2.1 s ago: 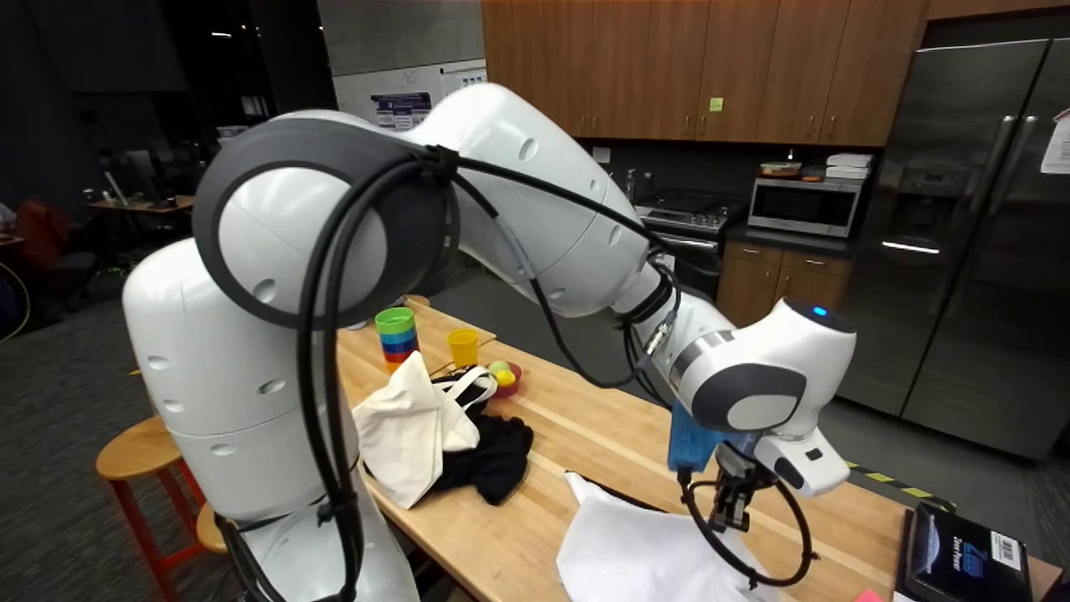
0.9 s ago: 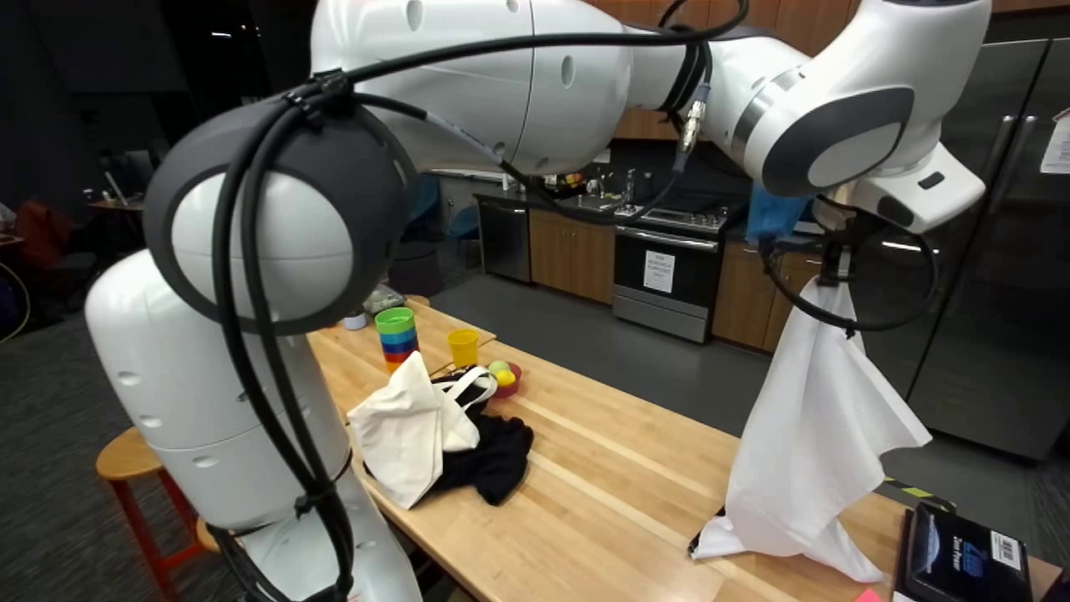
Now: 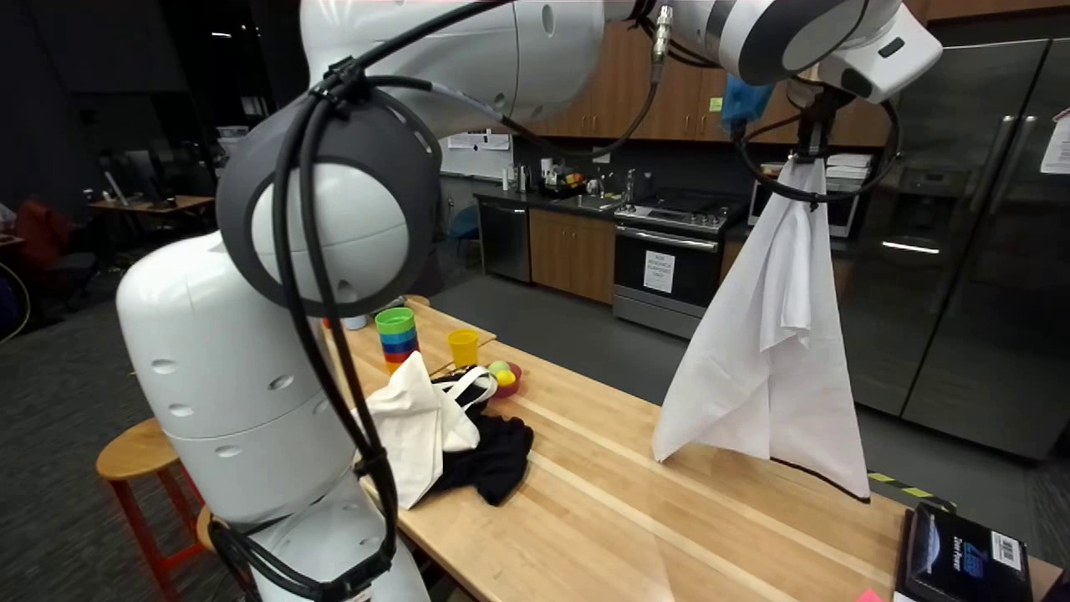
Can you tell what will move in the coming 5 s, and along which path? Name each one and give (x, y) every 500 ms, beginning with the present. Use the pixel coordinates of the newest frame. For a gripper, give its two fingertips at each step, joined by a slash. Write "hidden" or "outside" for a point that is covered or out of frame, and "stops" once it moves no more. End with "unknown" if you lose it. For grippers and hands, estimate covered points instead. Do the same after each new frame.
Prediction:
white cloth with black trim: (771, 356) (753, 358) (702, 396) (648, 436) (594, 477) (577, 512) (603, 529) (649, 540) (699, 551) (719, 555) (719, 555)
gripper: (806, 162)/(806, 161) (772, 163)/(772, 162) (708, 203)/(708, 202) (623, 231)/(623, 230) (511, 306)/(511, 306) (536, 415)/(536, 415) (661, 496)/(661, 495) (818, 514)/(818, 513) (878, 530)/(879, 526) (880, 546)/(886, 530) (822, 557)/(832, 516)

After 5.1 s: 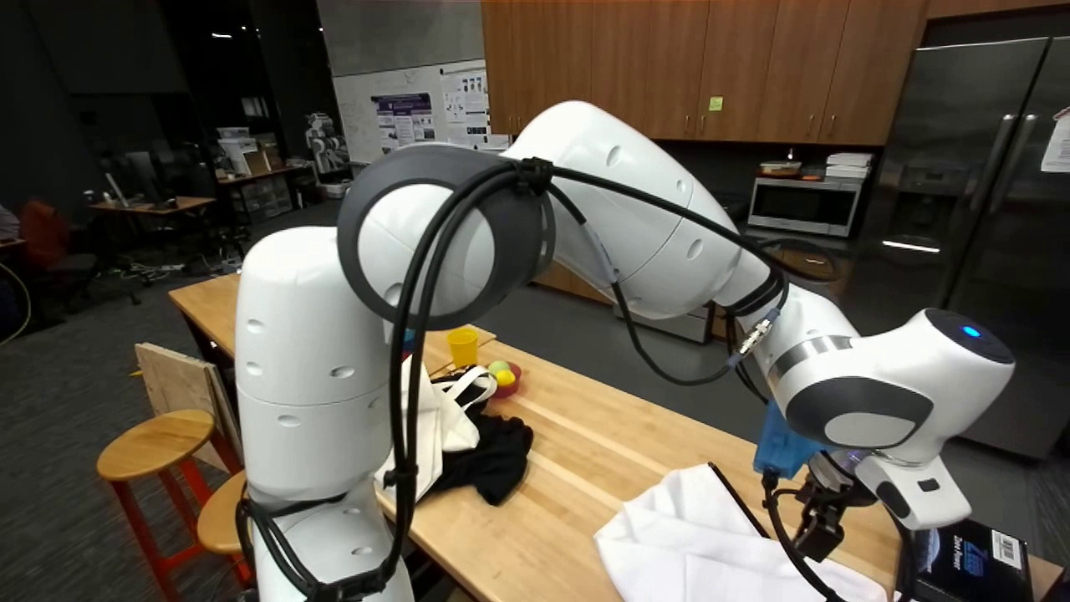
white cloth with black trim: (719, 555) (719, 555) (719, 555) (719, 555) (719, 555) (719, 555) (719, 555) (719, 555) (713, 541) (695, 498) (699, 435)
gripper: (795, 552)/(802, 504) (716, 538)/(706, 485) (659, 557)/(645, 505) (644, 595)/(633, 541) (644, 597)/(636, 542) (633, 584)/(626, 534) (622, 577)/(618, 547) (621, 556)/(621, 555) (628, 480)/(627, 479) (654, 345)/(654, 344) (716, 219)/(716, 218)

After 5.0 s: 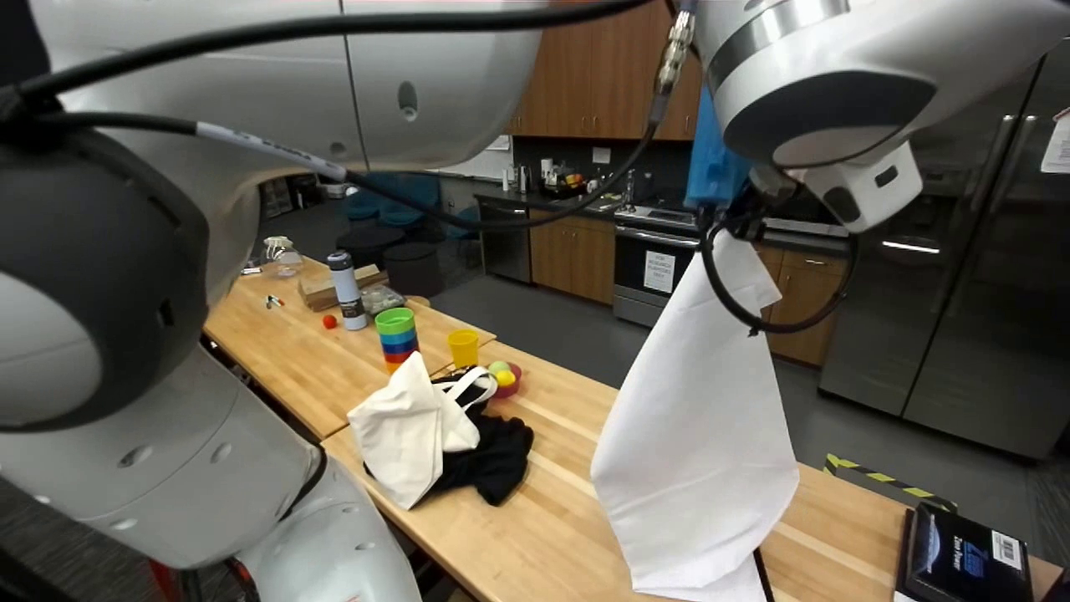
white cloth with black trim: (699, 435) (708, 363) (741, 323) (824, 292) (899, 308) (949, 353) (940, 328) (874, 331) (809, 333) (758, 346) (711, 385)
gripper: (716, 219)/(716, 218) (770, 102)/(771, 101) (820, 35)/(821, 34) outside outside outside outside outside (813, 21)/(814, 20) (731, 78)/(731, 77) (651, 134)/(651, 133)

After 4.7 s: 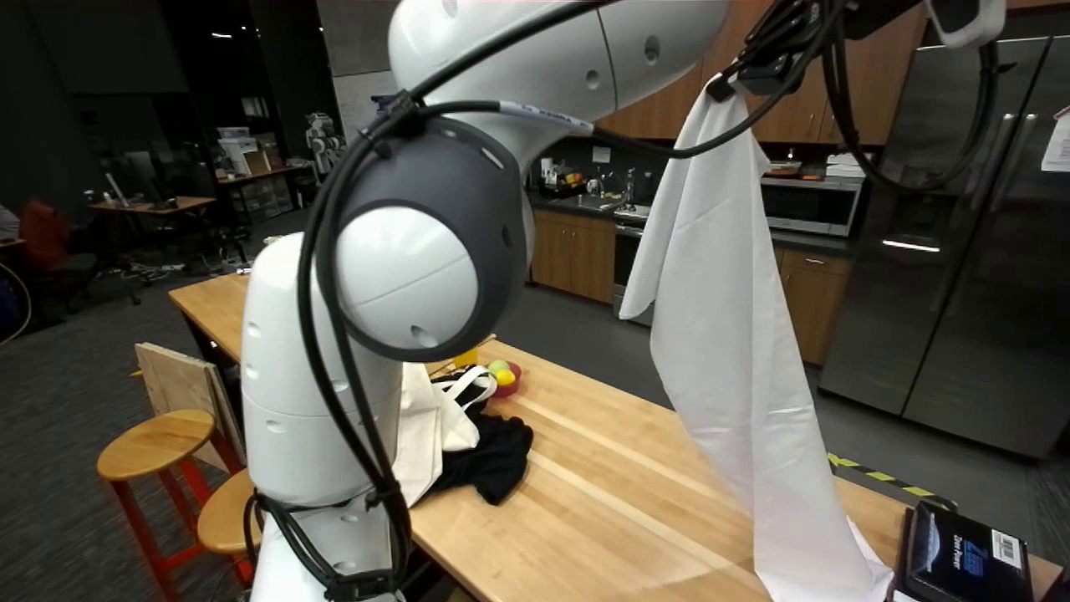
white cloth with black trim: (744, 353) (694, 400) (652, 433) (646, 508) (644, 533) stops
gripper: (707, 96)/(707, 96) (621, 149)/(621, 148) (540, 195)/(540, 192) (525, 209)/(525, 195) (596, 249)/(593, 218) (681, 322)/(670, 266) (648, 362)/(619, 305) (683, 469)/(621, 408) (681, 475)/(615, 414) (690, 574)/(601, 525) outside/(599, 584)

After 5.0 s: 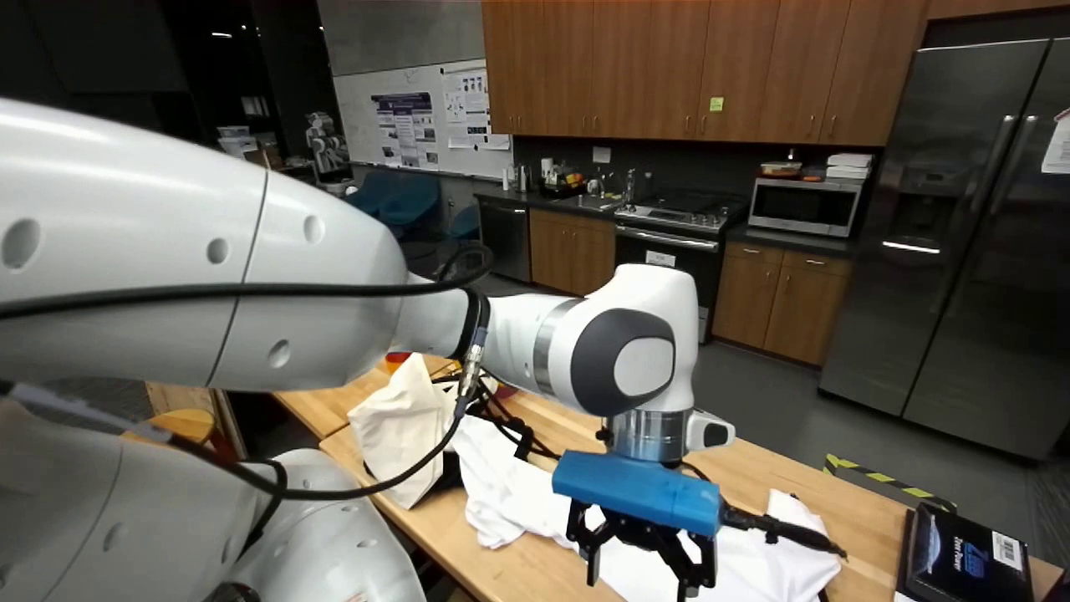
gripper: outside/(599, 584) (596, 563)/(532, 531) (597, 565)/(533, 532) (605, 514)/(542, 508) (600, 496)/(546, 506) (584, 497)/(535, 514) (614, 479)/(580, 517) (620, 481)/(583, 522) (570, 444)/(546, 482) (544, 434)/(527, 469) (539, 444)/(520, 475)

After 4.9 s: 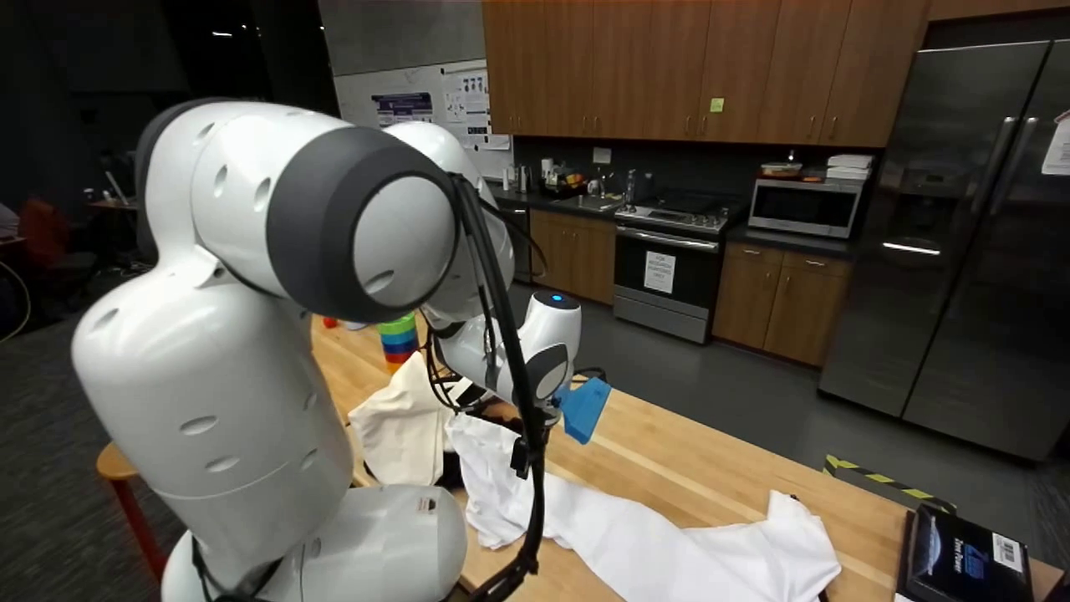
gripper: (542, 443)/(524, 475) (521, 435)/(499, 465) (514, 448)/(489, 477) (510, 469)/(493, 487) (507, 473)/(507, 474) (517, 449)/(513, 453) (519, 447)/(502, 466) (514, 449)/(488, 477) (507, 461)/(494, 476) stops

